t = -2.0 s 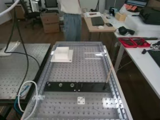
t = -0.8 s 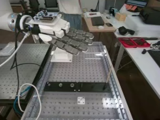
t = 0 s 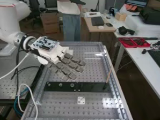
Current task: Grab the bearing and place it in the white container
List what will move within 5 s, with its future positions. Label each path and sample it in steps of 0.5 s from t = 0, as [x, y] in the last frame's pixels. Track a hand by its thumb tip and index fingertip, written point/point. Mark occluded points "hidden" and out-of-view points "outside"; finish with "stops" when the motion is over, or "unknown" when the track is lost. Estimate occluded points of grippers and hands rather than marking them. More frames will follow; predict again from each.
five-fingered robot hand: [68, 61]/[85, 65] [67, 71]/[80, 72] [64, 78]/[73, 79] [67, 82]/[74, 83] [68, 84]/[75, 86] [69, 85]/[75, 87] [69, 85]/[75, 88] [69, 85]/[75, 88] [70, 85]/[75, 88] [70, 85]/[75, 87] [70, 85]/[76, 86]
human hand in black glove on the left: [80, 1]/[86, 3] [80, 4]/[85, 6] [80, 8]/[86, 10] [82, 10]/[87, 13] [83, 12]/[88, 14] stops

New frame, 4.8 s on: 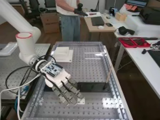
five-fingered robot hand: [70, 85]/[76, 86] [70, 85]/[76, 85] [70, 85]/[76, 85] [70, 85]/[76, 85] [70, 85]/[76, 85] [70, 85]/[76, 85] [70, 85]/[76, 85] [70, 85]/[76, 85] [70, 85]/[76, 85] [71, 78]/[77, 78] [73, 67]/[79, 67]
human hand in black glove on the left: [83, 12]/[88, 15] [83, 12]/[88, 15] [83, 12]/[88, 15] [83, 12]/[88, 15] [83, 12]/[88, 16] [83, 13]/[88, 16] [83, 13]/[88, 16] [83, 13]/[88, 16] [83, 13]/[88, 16] [83, 10]/[88, 13] [83, 6]/[88, 8]

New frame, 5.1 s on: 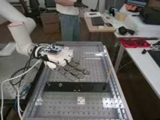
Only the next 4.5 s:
five-fingered robot hand: [74, 65]/[79, 65] [70, 55]/[75, 54] [62, 47]/[67, 45] [60, 45]/[64, 43] [62, 46]/[66, 45] [62, 47]/[68, 44] [63, 43]/[73, 40] [64, 37]/[81, 34] [65, 34]/[85, 30] [66, 33]/[87, 29]
human hand in black glove on the left: [83, 5]/[88, 7] [78, 2]/[84, 4] [73, 3]/[78, 5] [73, 4]/[77, 6] [74, 4]/[78, 7] [74, 3]/[79, 5] outside outside outside outside
bare human hand on the right: [80, 23]/[80, 25] [76, 24]/[77, 26] [70, 24]/[70, 26] [68, 24]/[69, 26] [69, 24]/[69, 26] [70, 24]/[71, 26] [78, 23]/[80, 24] [90, 22]/[95, 21] [92, 22]/[98, 21] [92, 22]/[97, 21]

